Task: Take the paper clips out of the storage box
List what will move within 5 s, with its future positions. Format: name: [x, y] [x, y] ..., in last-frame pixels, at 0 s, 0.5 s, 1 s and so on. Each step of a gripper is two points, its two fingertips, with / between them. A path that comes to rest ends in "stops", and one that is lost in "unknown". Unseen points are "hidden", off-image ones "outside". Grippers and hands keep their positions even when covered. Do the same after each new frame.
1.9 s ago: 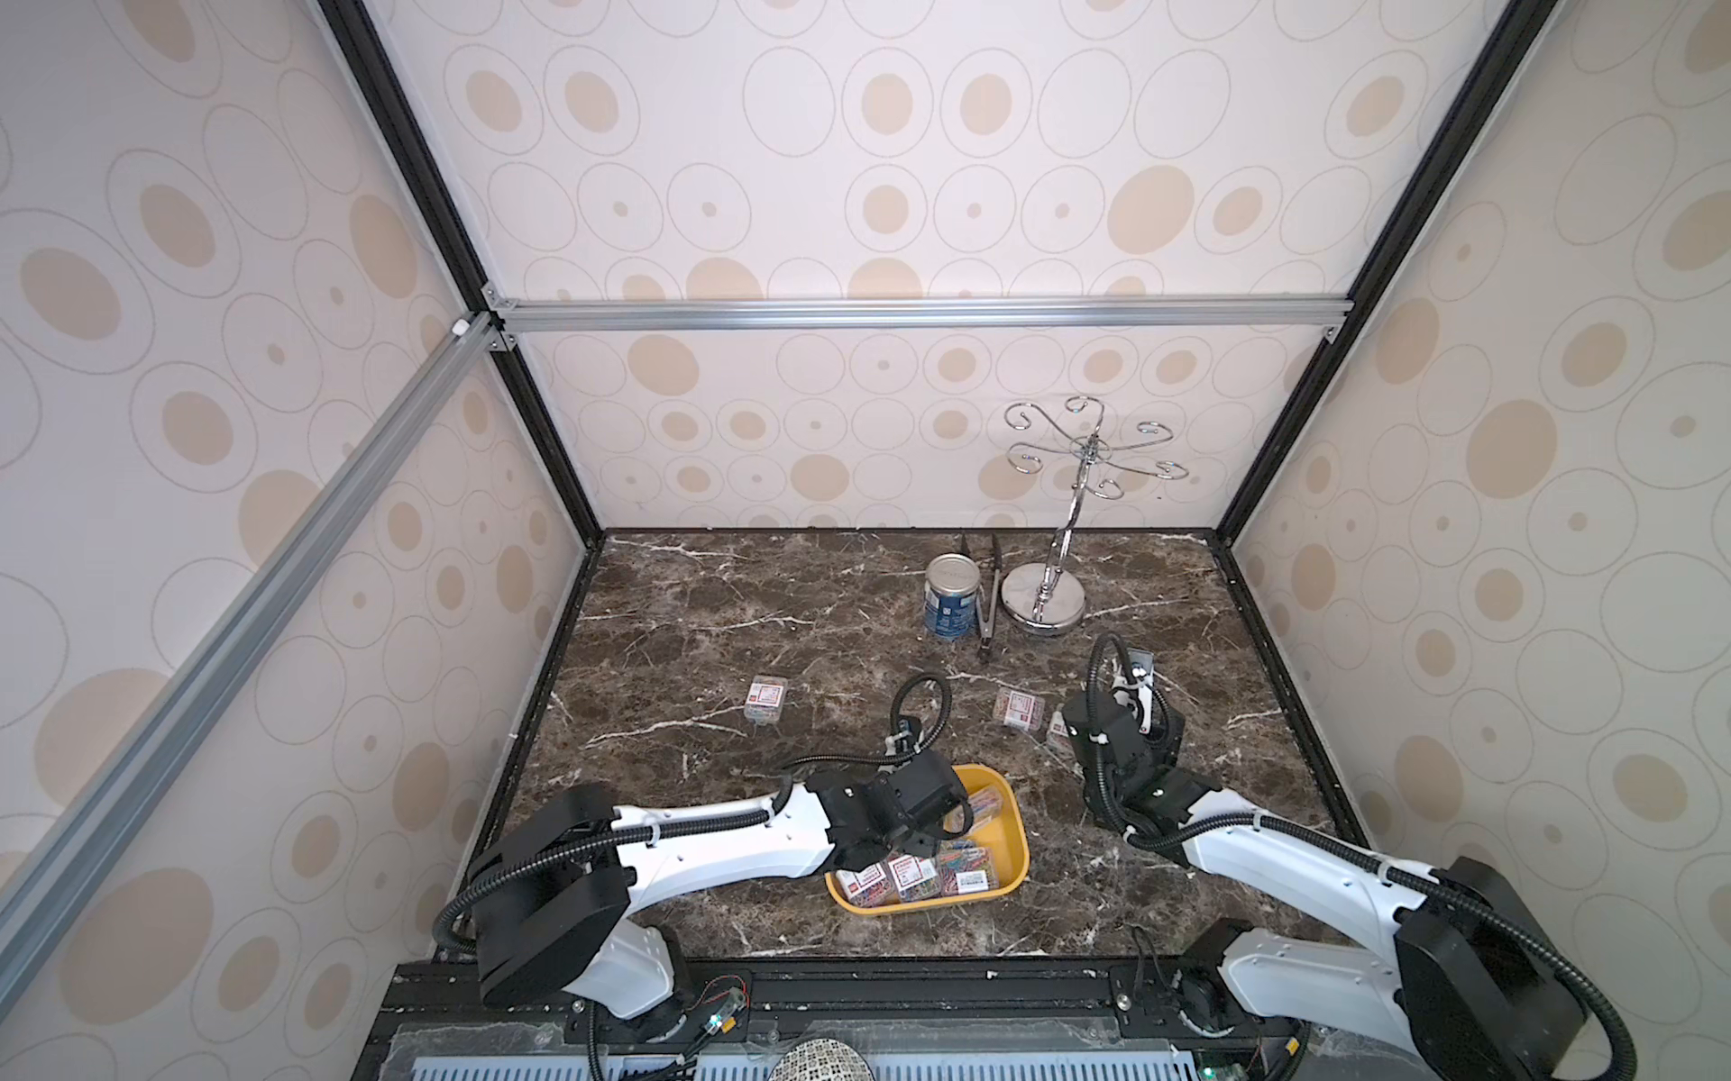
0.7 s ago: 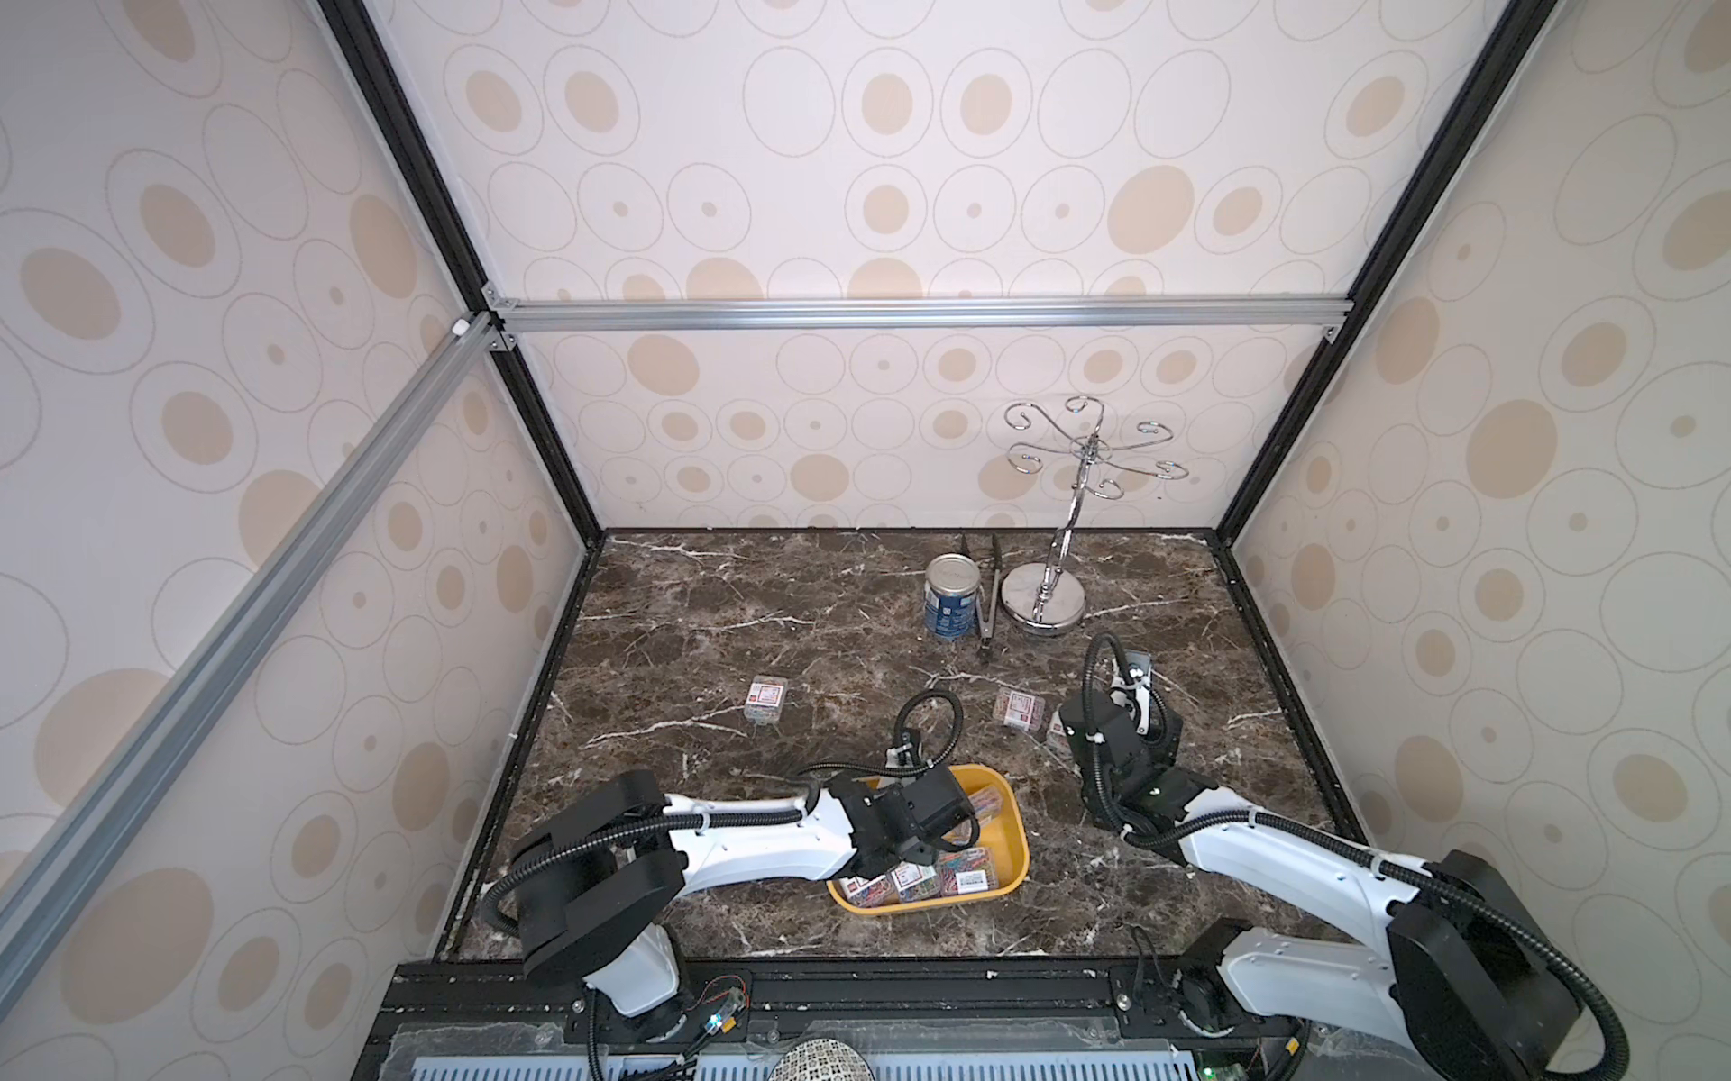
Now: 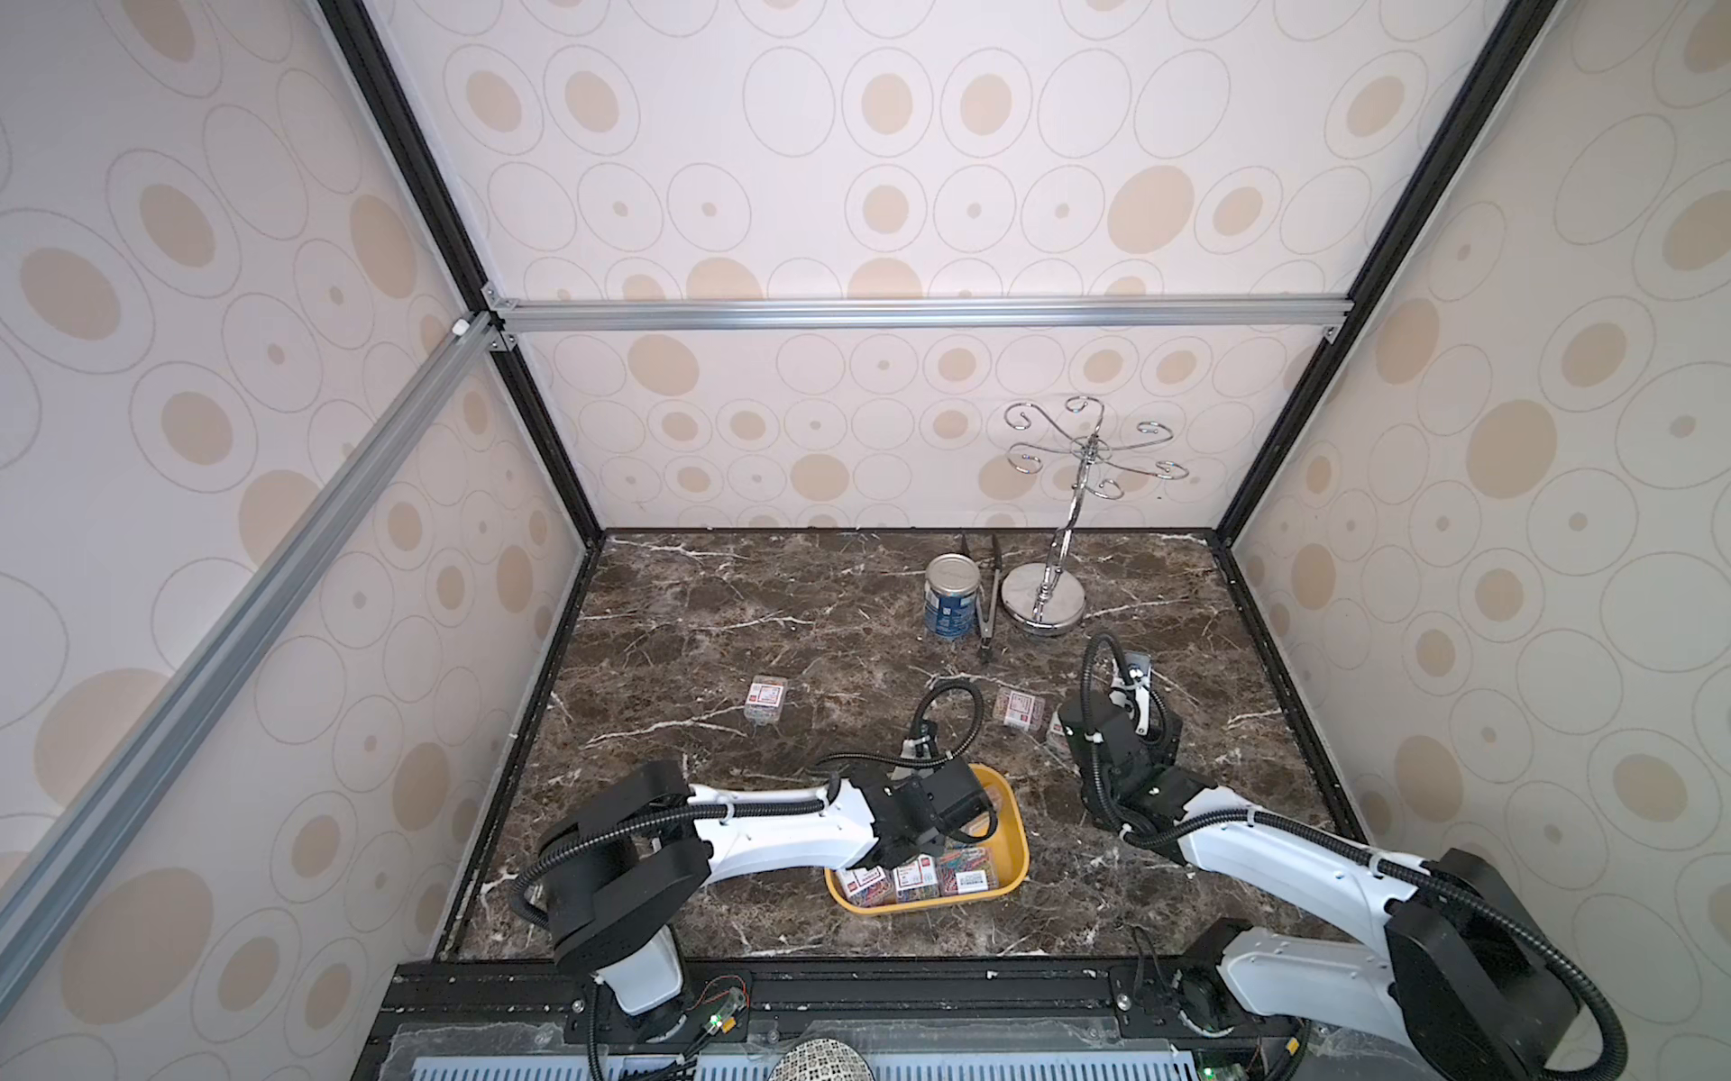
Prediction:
left gripper: [933, 808]/[957, 830] [906, 749]/[936, 768] [798, 676]/[830, 686] [796, 669]/[826, 680] [806, 663]/[834, 674] [807, 666]/[838, 679] [781, 664]/[831, 678] [741, 671]/[812, 680] [688, 695]/[780, 692] [635, 718]/[747, 704] [603, 730]/[728, 711]
right gripper: [1066, 708]/[1168, 719] [1066, 708]/[1168, 719] [1063, 708]/[1166, 719] [1054, 710]/[1157, 717] [1052, 711]/[1155, 716] [1052, 711]/[1155, 716] [1049, 711]/[1153, 716] [1031, 721]/[1132, 720] [992, 747]/[1081, 731] [954, 773]/[1031, 742] [895, 819]/[949, 784]

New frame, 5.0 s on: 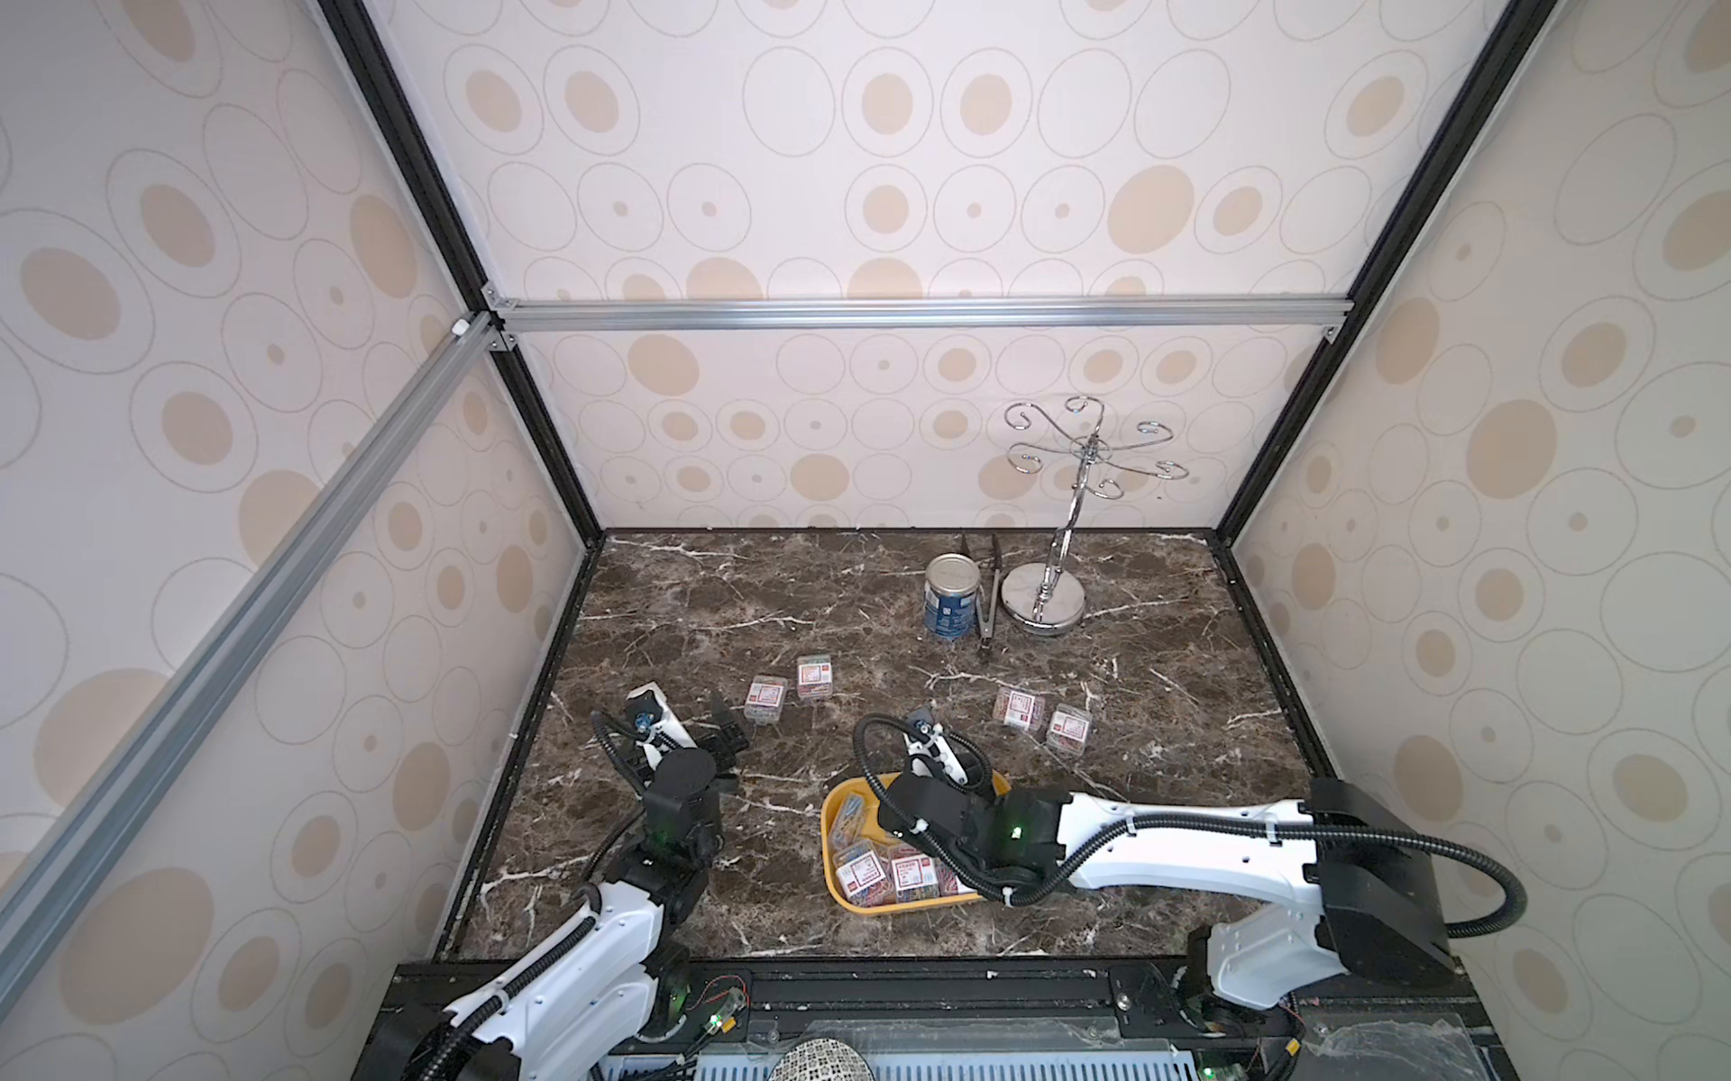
clear paper clip box 2: hidden hidden hidden hidden hidden hidden hidden hidden [1001, 738] [1008, 708] [973, 699]
right gripper: [895, 819]/[949, 784] [914, 849]/[955, 805] [912, 851]/[949, 811] [900, 837]/[928, 801] [896, 826]/[918, 795] [900, 824]/[919, 797] [912, 811]/[931, 784] [938, 806]/[959, 781] [981, 762]/[1004, 738] [1002, 722]/[1021, 697] [967, 713]/[984, 686]

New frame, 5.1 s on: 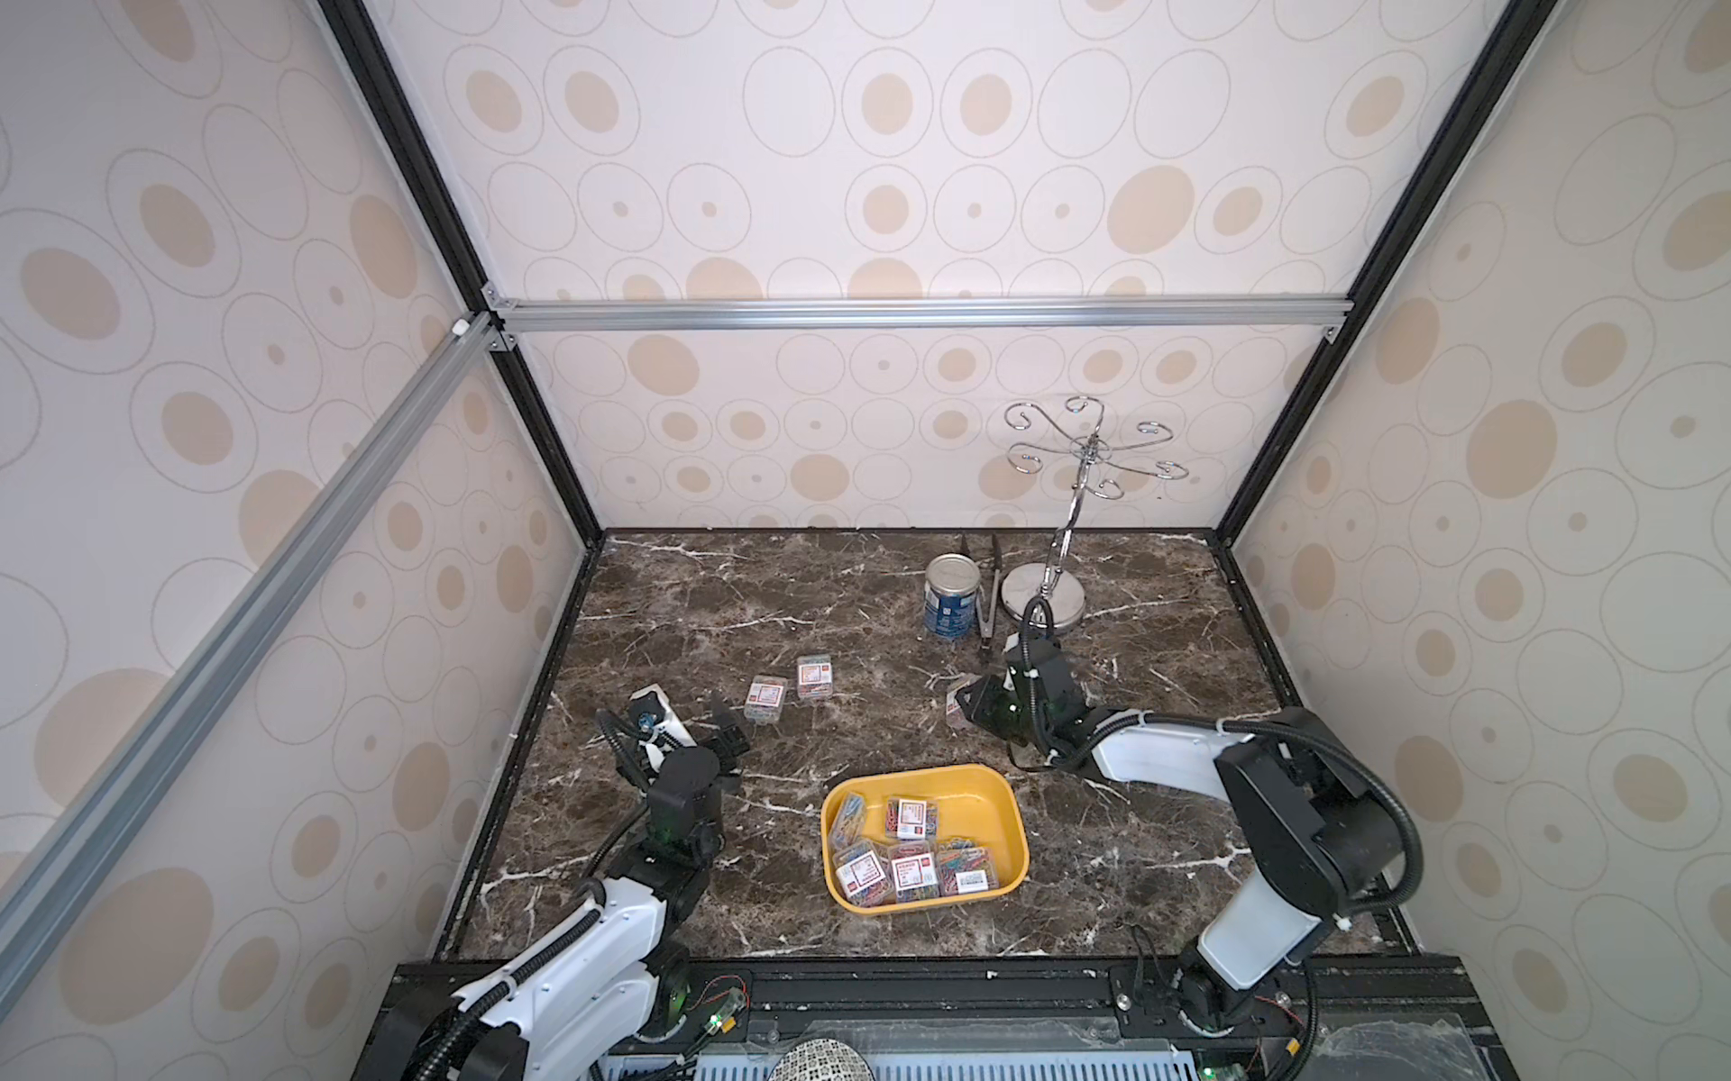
left gripper: [609, 724]/[730, 711] [611, 722]/[733, 711] [614, 719]/[733, 711] [614, 719]/[733, 711] [614, 719]/[733, 711] [614, 719]/[733, 710] [611, 719]/[731, 707] [624, 697]/[746, 692] [703, 695]/[806, 711] [831, 771]/[887, 807] [935, 835]/[954, 886]
right gripper: [960, 711]/[976, 684] [949, 705]/[966, 678] [955, 713]/[968, 678] [972, 716]/[977, 669] [993, 715]/[1017, 675] [1029, 723]/[1099, 700] [1051, 735]/[1145, 726] [1060, 718]/[1160, 722] stops

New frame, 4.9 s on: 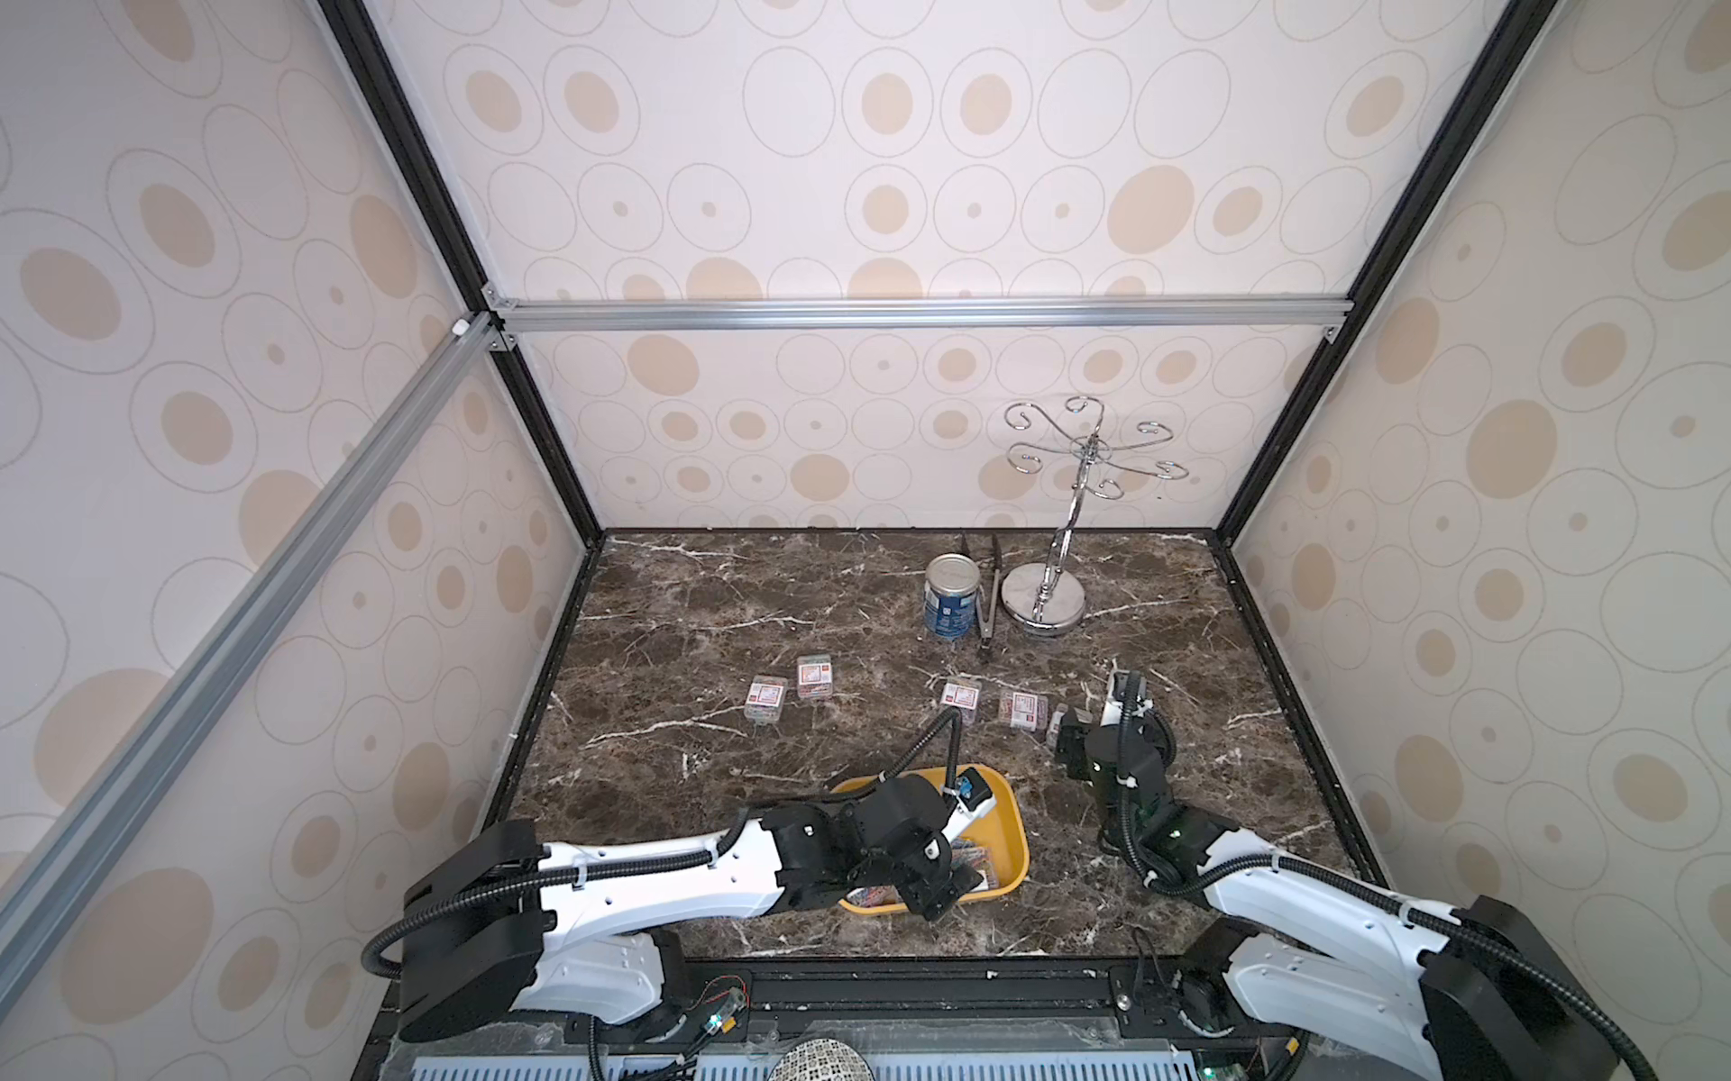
left gripper: [933, 832]/[952, 884] [942, 843]/[963, 893] [947, 849]/[968, 896] [942, 844]/[966, 890] [937, 821]/[963, 860] [954, 811]/[976, 850] [929, 800]/[961, 831] [935, 809]/[971, 837] [963, 819]/[994, 849] [979, 819]/[1000, 853] [984, 819]/[1003, 854]

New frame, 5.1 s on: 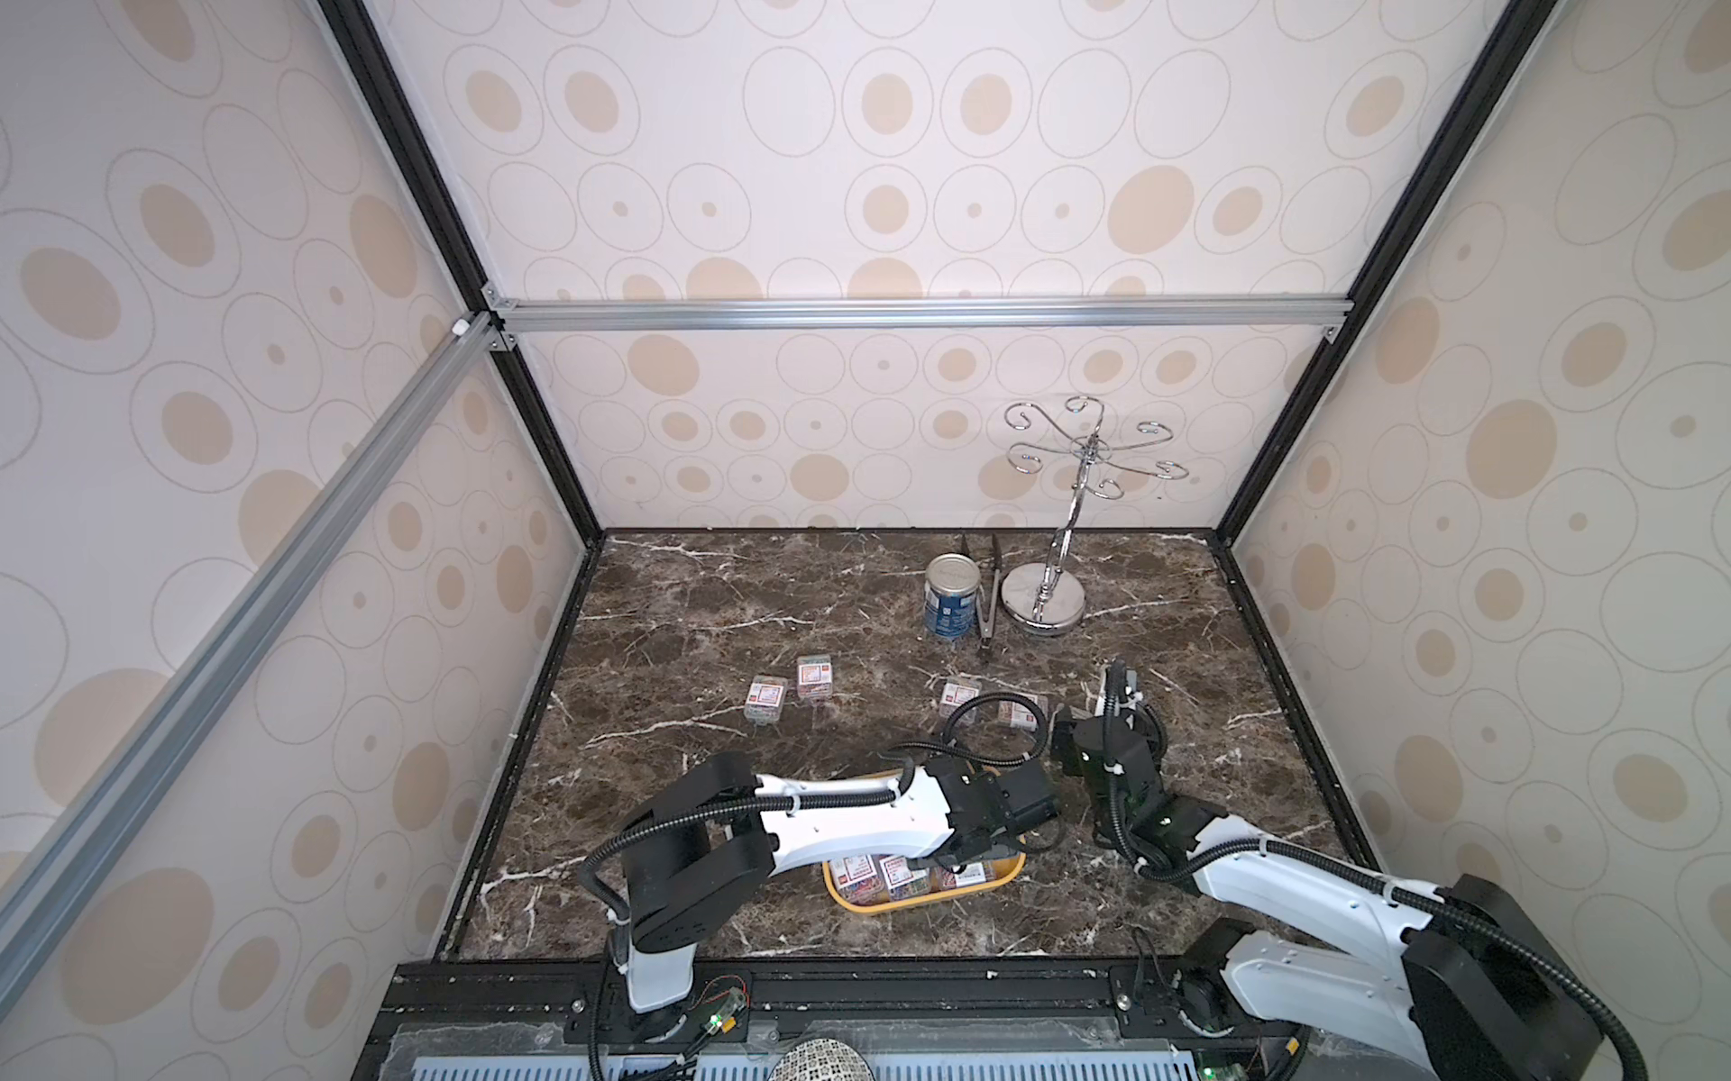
clear paper clip box 3: hidden hidden hidden hidden [901, 711] [878, 705] [863, 703] stops
left gripper: [984, 819]/[1003, 854] [1001, 830]/[1012, 862] [993, 840]/[1006, 868] [987, 813]/[1006, 840] [890, 700]/[917, 719] [865, 694]/[896, 711] [852, 692]/[884, 708] [847, 689]/[893, 711] [819, 665]/[871, 681] [741, 737]/[801, 749] [709, 738]/[784, 742]
right gripper: [1057, 716]/[1158, 722] [1057, 716]/[1158, 722] [1060, 716]/[1160, 722] [1060, 716]/[1160, 722] [1057, 716]/[1158, 722] [1052, 714]/[1148, 718] [1049, 713]/[1144, 716] [1049, 713]/[1144, 716] [1049, 713]/[1144, 716] [1029, 725]/[1117, 714] [940, 797]/[1004, 761]

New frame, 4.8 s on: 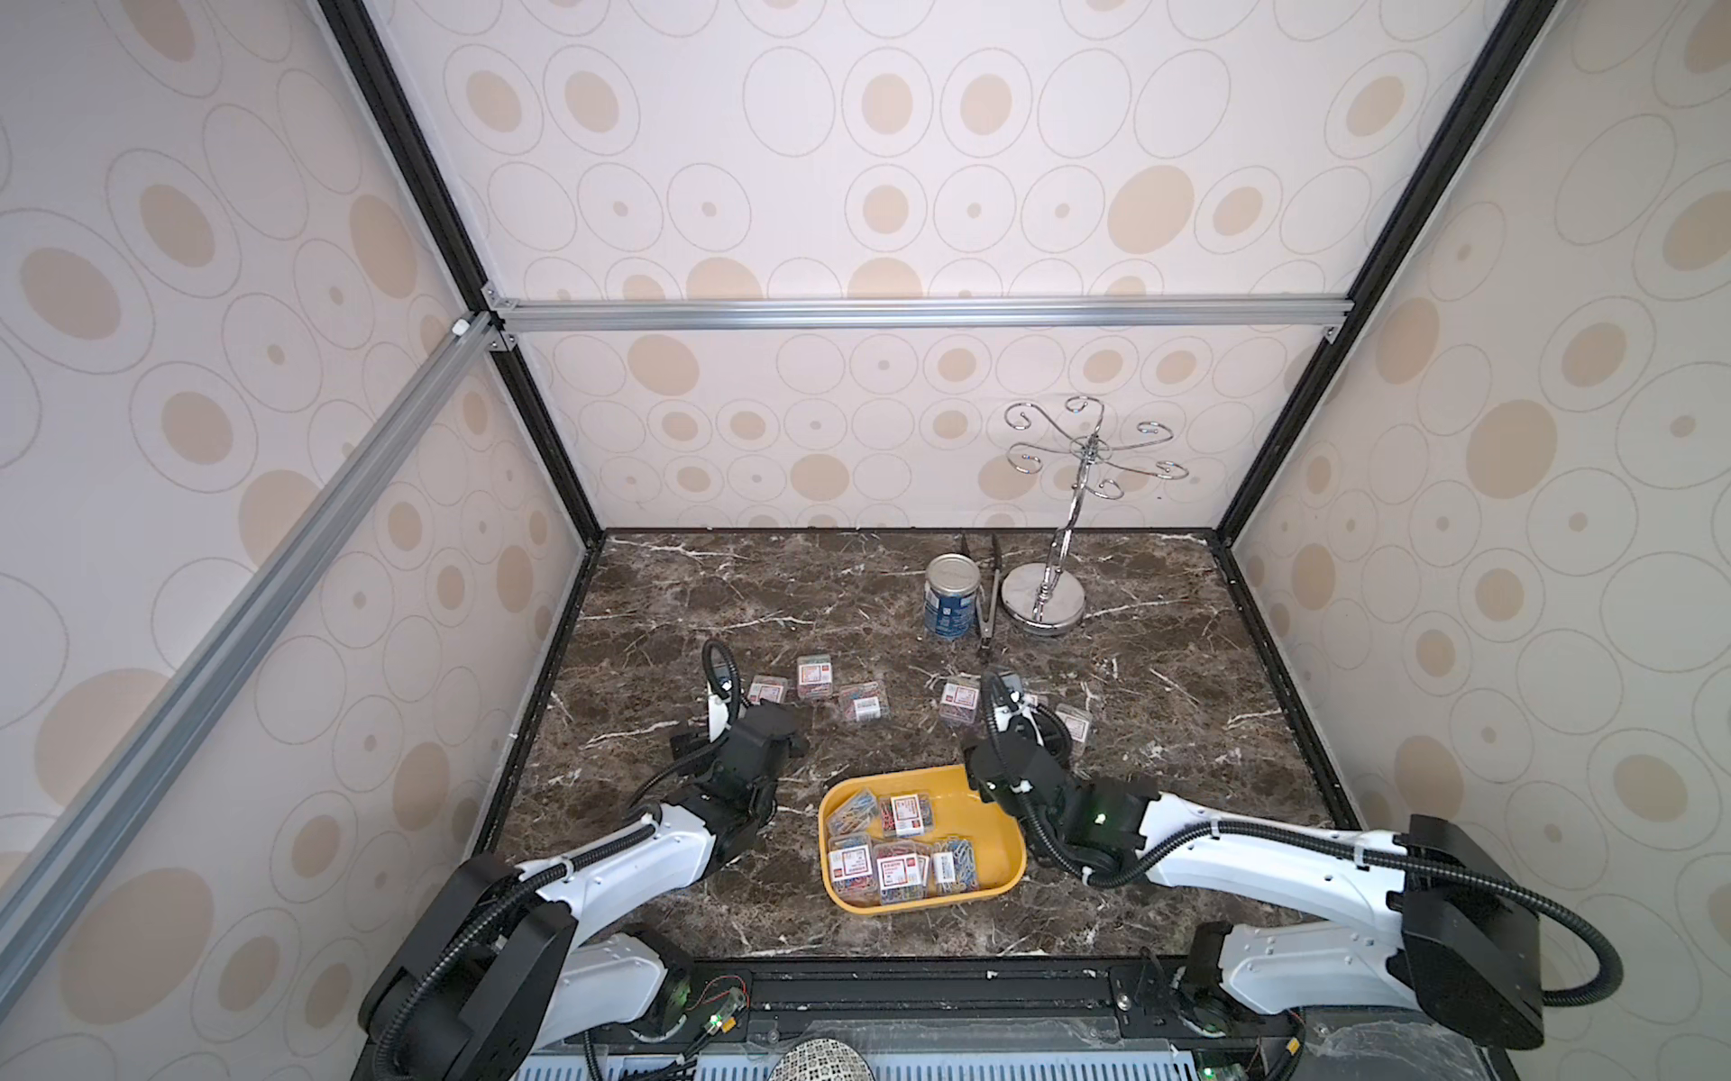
left gripper: [744, 738]/[803, 749] [643, 740]/[747, 730] [596, 770]/[720, 730] [569, 786]/[705, 728] stops
right gripper: [971, 768]/[1044, 732] [883, 852]/[932, 814] [868, 864]/[911, 824] [860, 870]/[901, 831] [861, 870]/[898, 835] [867, 870]/[899, 839] [878, 870]/[908, 840] [922, 825]/[952, 801] [999, 759]/[1031, 742] [1021, 755]/[1052, 737] [1019, 774]/[1048, 754]

